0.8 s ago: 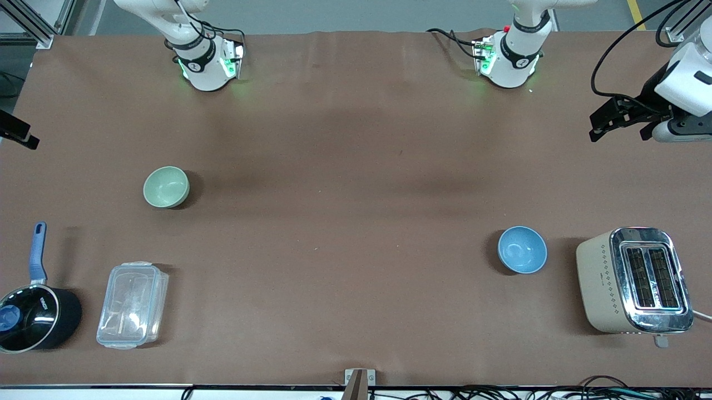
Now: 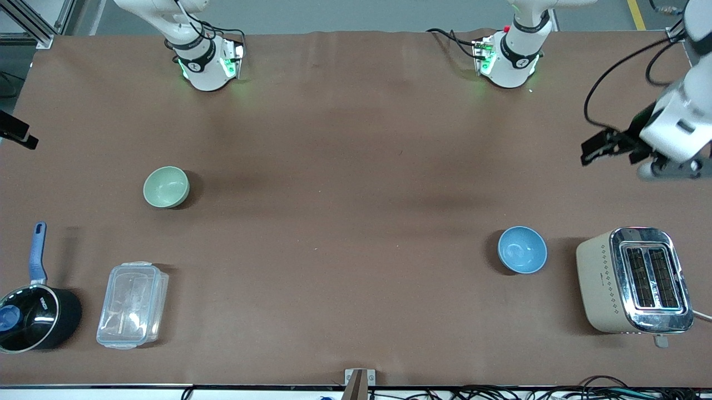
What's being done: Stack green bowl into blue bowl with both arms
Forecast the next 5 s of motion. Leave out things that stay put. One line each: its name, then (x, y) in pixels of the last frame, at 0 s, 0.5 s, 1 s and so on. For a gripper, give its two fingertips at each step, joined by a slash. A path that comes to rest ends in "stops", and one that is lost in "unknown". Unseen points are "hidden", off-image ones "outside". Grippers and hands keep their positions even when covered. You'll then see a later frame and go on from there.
green bowl: (166, 187) (166, 187) (166, 187) (166, 187) (166, 187) (165, 187) (162, 192) (156, 194) (161, 194) (206, 194) (267, 194)
blue bowl: (522, 250) (522, 250) (522, 250) (522, 250) (521, 249) (513, 247) (468, 241) (412, 225) (365, 212) (350, 210) (348, 210)
robot's left gripper: (584, 162)/(629, 161) (562, 219)/(602, 218) (540, 231)/(574, 230) (531, 240)/(561, 239) (533, 245)/(548, 244) (538, 249)/(541, 249) (496, 244)/(498, 244) (431, 221)/(433, 220) (379, 204)/(381, 204) (365, 204)/(366, 204) (360, 212)/(371, 209)
robot's right gripper: outside/(35, 145) outside/(42, 156) (39, 172)/(71, 175) (83, 182)/(109, 181) (122, 193)/(142, 189) (139, 199)/(155, 194) (145, 200)/(150, 198) (140, 200)/(141, 199) (136, 200)/(137, 199) (175, 203)/(176, 203) (242, 194)/(244, 194)

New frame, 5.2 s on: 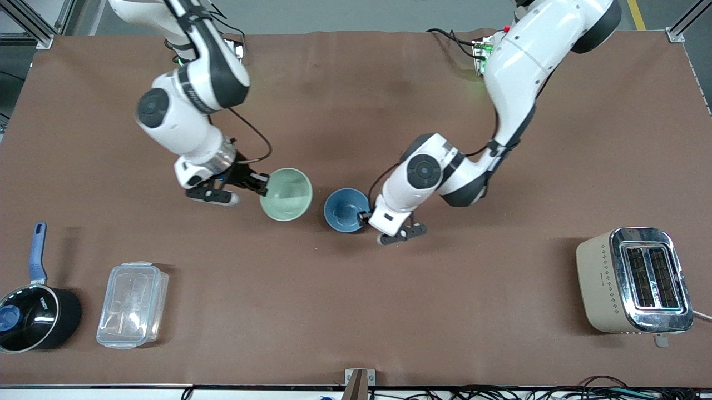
green bowl: (286, 194) (319, 198) (336, 203) (342, 206) stops
robot's left gripper: (364, 223)/(381, 219) (440, 249)/(475, 242) (521, 238)/(563, 234) (574, 213)/(620, 211) (592, 181)/(638, 176) (592, 159)/(639, 154) (608, 147)/(656, 144) (592, 135)/(639, 133) (593, 134)/(640, 133) (591, 134)/(637, 133) (586, 133)/(632, 134)
robot's right gripper: (264, 193)/(265, 193) (306, 191)/(307, 191) (315, 201)/(317, 201) (320, 200)/(321, 200) (325, 199)/(326, 199) (327, 202)/(328, 203) (323, 203)/(327, 204) (297, 197)/(321, 206) (179, 170)/(213, 180) (64, 162)/(102, 170) outside/(13, 167)

